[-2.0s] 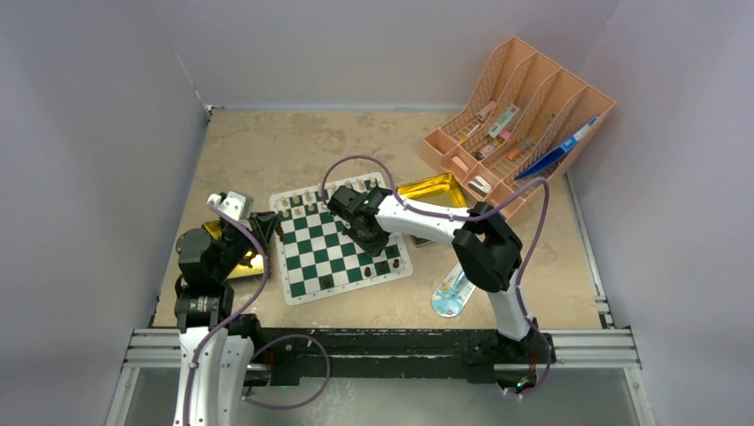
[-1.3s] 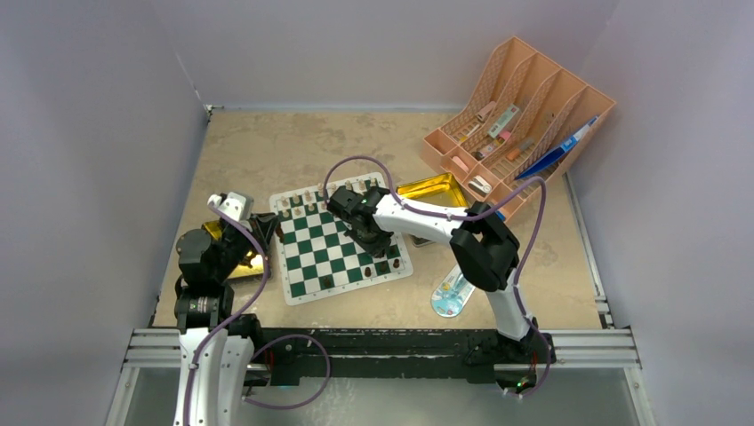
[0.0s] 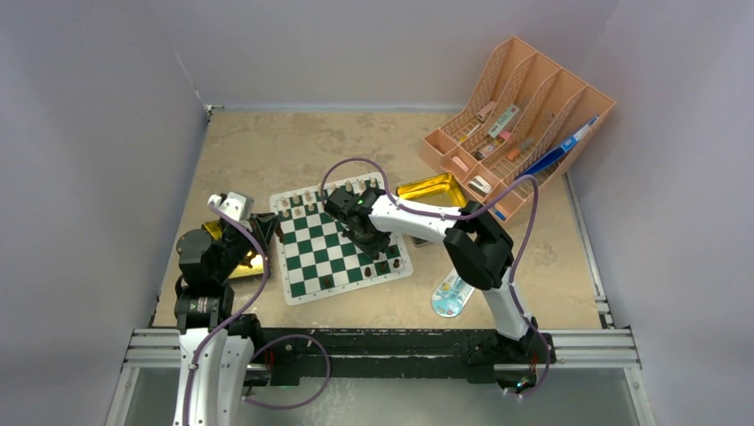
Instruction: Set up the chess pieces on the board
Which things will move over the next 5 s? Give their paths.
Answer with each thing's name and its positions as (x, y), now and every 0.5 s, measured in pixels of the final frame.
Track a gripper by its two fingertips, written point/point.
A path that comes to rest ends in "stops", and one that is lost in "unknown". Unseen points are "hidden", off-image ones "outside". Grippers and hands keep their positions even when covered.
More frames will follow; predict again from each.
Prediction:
dark chess knight: (279, 231) (279, 231) (279, 231) (279, 231) (279, 230) (281, 223) (290, 222) (302, 228) (306, 233) (305, 233) (299, 226)
robot's left gripper: (277, 213)/(279, 214) (276, 213)/(279, 214) (276, 213)/(279, 214) (277, 213)/(279, 214) (277, 213)/(279, 214) (275, 209)/(277, 209) (279, 203)/(280, 202) (294, 215)/(294, 213) (299, 221)/(299, 219) (300, 221)/(300, 219) (291, 212)/(292, 211)
robot's right gripper: (378, 256)/(382, 251) (377, 254)/(380, 251) (377, 254)/(379, 252) (377, 254)/(379, 252) (376, 256)/(380, 251) (361, 229)/(368, 223) (335, 244)/(340, 231) (319, 247)/(324, 233) (309, 250)/(312, 236) (305, 243)/(306, 243) (327, 239)/(327, 239)

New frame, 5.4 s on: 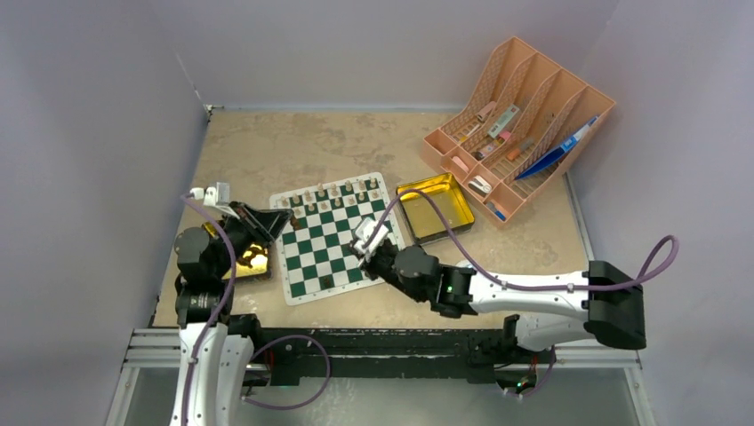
dark chess knight: (293, 220) (287, 223) (282, 224) (280, 225) (282, 224) (295, 222) (309, 223) (317, 225) (322, 220) (329, 228) (334, 233)
robot's left gripper: (289, 209)/(291, 209) (283, 211)/(285, 212) (276, 212)/(279, 212) (275, 212)/(277, 213) (277, 213)/(279, 213) (293, 208)/(295, 208) (307, 211)/(308, 212) (313, 213)/(314, 214) (316, 204)/(318, 206) (319, 214)/(323, 221) (329, 221)/(332, 226)
robot's right gripper: (349, 242)/(349, 242) (360, 241)/(361, 240) (360, 249)/(361, 249) (362, 252)/(364, 251) (354, 254)/(364, 247) (328, 226)/(343, 212) (314, 237)/(326, 219) (309, 238)/(316, 227) (318, 230)/(319, 226) (332, 238)/(333, 233) (331, 240)/(333, 235)

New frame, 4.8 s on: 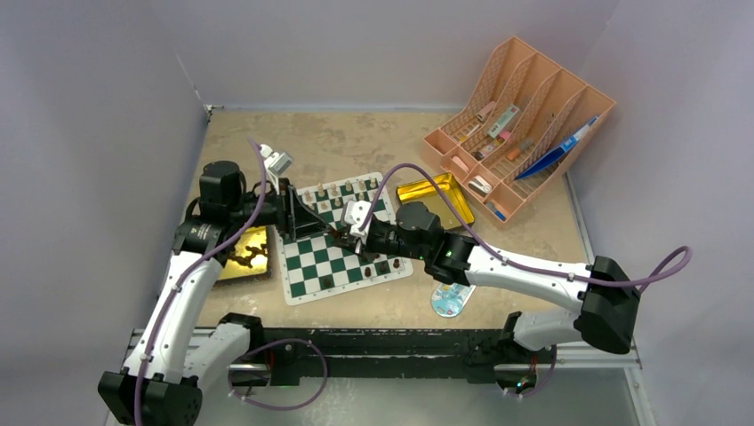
dark chess knight: (333, 233) (334, 234) (333, 236) (330, 238) (325, 245) hidden hidden hidden hidden (312, 284) (312, 284)
robot's left gripper: (327, 220)/(331, 226) (333, 225)/(334, 226) (333, 229)/(335, 231) (326, 229)/(327, 230) (325, 235)/(326, 235) (316, 263)/(318, 263) (303, 272)/(305, 271) (306, 272)/(307, 271) (307, 274)/(308, 274) stops
robot's right gripper: (331, 240)/(333, 235) (332, 243)/(333, 238) (332, 244)/(333, 240) (341, 254)/(353, 226) (385, 244)/(407, 210) (392, 245)/(416, 213) stops

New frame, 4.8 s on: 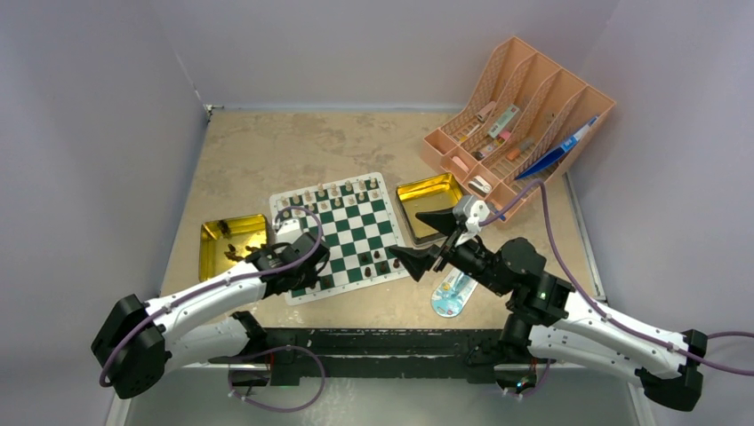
dark chess rook: (253, 249) (253, 249) hidden (253, 249) (253, 249) (253, 249) (253, 249) (255, 240) (267, 225) (285, 231) (296, 235)
robot's left gripper: (307, 277)/(310, 276) (303, 279)/(313, 276) (295, 250)/(318, 243) (247, 229)/(262, 217) (246, 248)/(254, 236) (249, 253)/(253, 246) (252, 254)/(254, 249) (245, 239)/(247, 235) (257, 227)/(259, 223) (284, 227)/(286, 223) (295, 229)/(296, 226)
robot's right gripper: (390, 245)/(414, 214) (390, 246)/(414, 214) (385, 248)/(408, 217) (373, 254)/(395, 226) (369, 257)/(389, 227) (365, 259)/(384, 227) (363, 260)/(382, 228) (371, 242)/(394, 216) (368, 221)/(391, 195) (330, 246)/(338, 221) (306, 255)/(309, 241)

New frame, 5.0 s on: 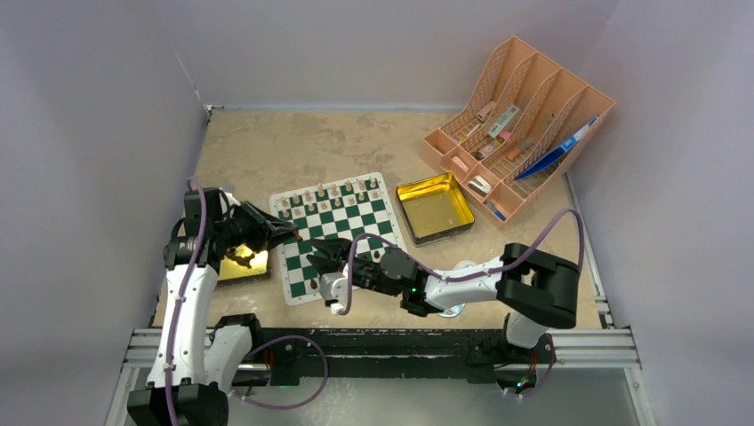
dark chess rook: (297, 235) (300, 237) (299, 240) (303, 246) (304, 256) hidden hidden hidden hidden hidden (297, 288)
tall dark chess piece: hidden hidden hidden hidden hidden hidden hidden (169, 201) (194, 197) (219, 194) (249, 195)
robot's left gripper: (295, 230)/(296, 226) (296, 233)/(298, 229) (297, 234)/(298, 231) (289, 237)/(290, 234) (256, 227)/(258, 223) (195, 196)/(199, 193) (170, 201)/(174, 198) (171, 202)/(175, 199) (172, 202)/(176, 198) (187, 198)/(191, 195) (258, 192)/(262, 193)
robot's right gripper: (306, 255)/(308, 241) (300, 247)/(303, 235) (296, 245)/(296, 243) (303, 252)/(303, 251) (304, 258)/(304, 256) (283, 273)/(284, 272) (296, 290)/(297, 289) (295, 288)/(295, 287) (292, 289)/(294, 286) (293, 293)/(300, 282) (318, 232)/(330, 221)

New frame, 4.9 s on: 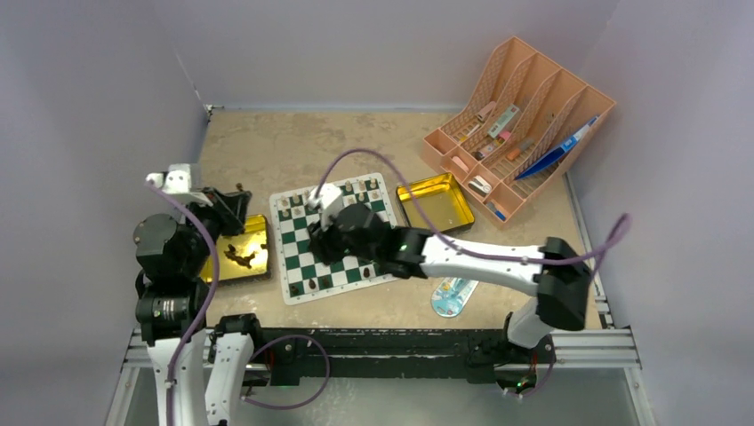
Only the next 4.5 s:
tall dark chess piece: (240, 191) (302, 220) (309, 233) hidden hidden hidden hidden hidden hidden hidden
robot's left gripper: (243, 191)/(247, 190) (301, 218)/(303, 222) (310, 236)/(311, 240) (310, 237)/(312, 241) (310, 238)/(312, 243) (310, 238)/(311, 242) (304, 226)/(313, 243) (285, 211)/(303, 221) (255, 207)/(282, 211) (253, 212)/(280, 213)
robot's right gripper: (308, 246)/(318, 235) (345, 207)/(357, 195) (319, 233)/(327, 224) (299, 232)/(305, 225) (300, 237)/(306, 231) (305, 236)/(308, 234) (324, 235)/(325, 234) (343, 241)/(344, 241) (348, 251)/(349, 250) (350, 256)/(350, 255)

